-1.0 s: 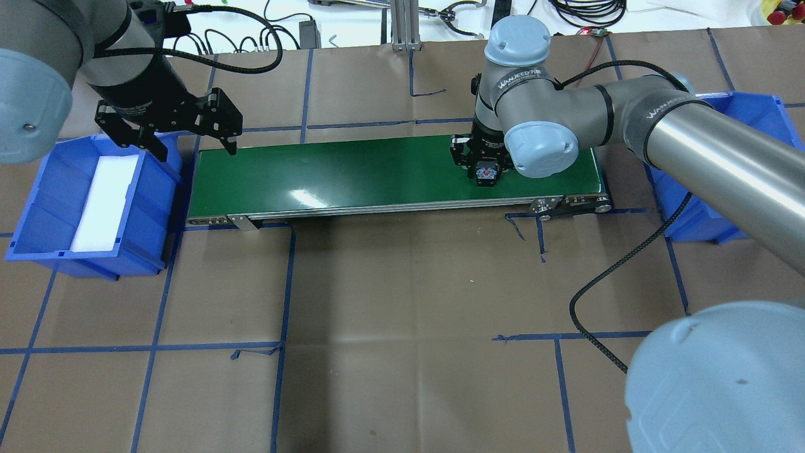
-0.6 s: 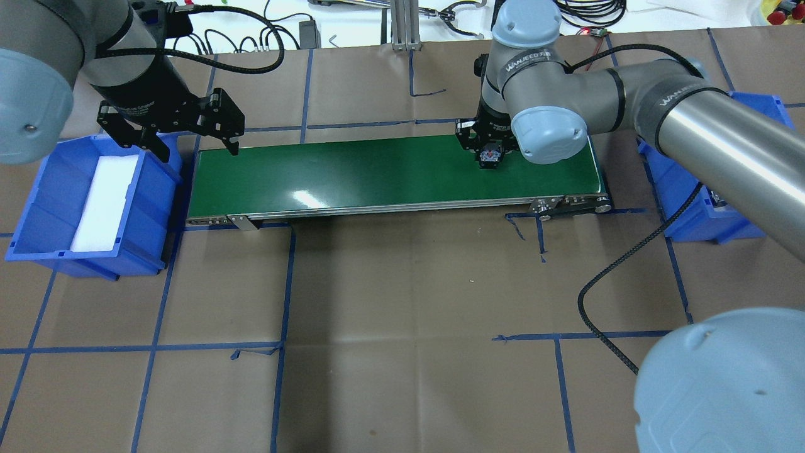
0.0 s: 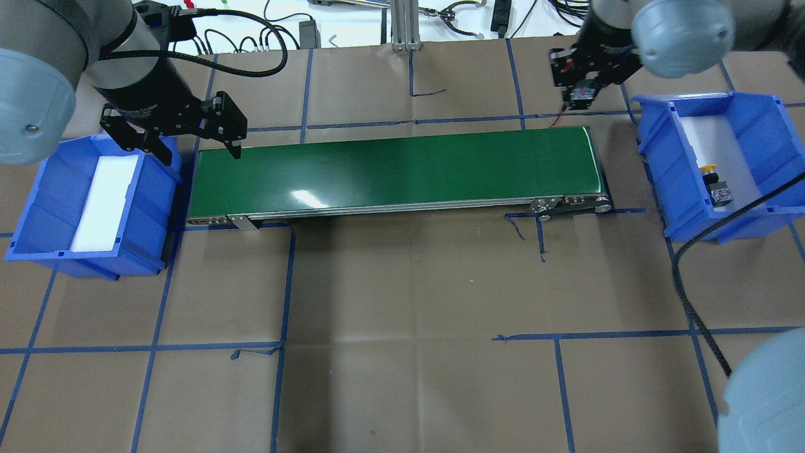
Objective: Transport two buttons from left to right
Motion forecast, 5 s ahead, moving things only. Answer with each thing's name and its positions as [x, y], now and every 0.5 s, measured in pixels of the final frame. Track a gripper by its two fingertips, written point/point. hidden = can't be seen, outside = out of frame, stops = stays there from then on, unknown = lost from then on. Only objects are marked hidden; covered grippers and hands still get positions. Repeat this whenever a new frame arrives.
red-capped push button: [580, 94] [689, 84] [734, 89] [719, 112] [705, 129] [702, 135] stops
robot's right gripper: [567, 95]/[590, 94] [695, 77]/[720, 73] [723, 94]/[745, 89] [709, 117]/[729, 114] [697, 129]/[716, 127] [694, 140]/[712, 137] [690, 140]/[717, 137] [698, 118]/[743, 112] [726, 75]/[781, 66] [691, 31]/[755, 21] [561, 77]/[626, 71]

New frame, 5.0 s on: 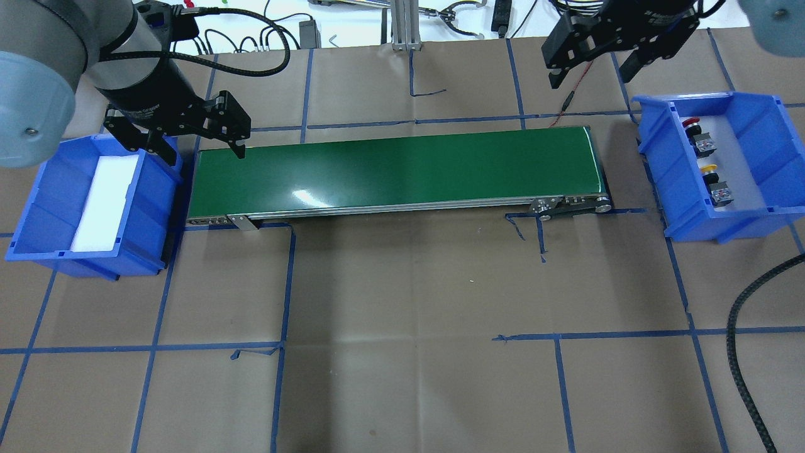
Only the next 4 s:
robot's right gripper: [557, 80]/[622, 75] [535, 93]/[606, 98] [534, 132]/[604, 136] [557, 143]/[627, 146] [543, 137]/[610, 141] [538, 134]/[605, 136] stops

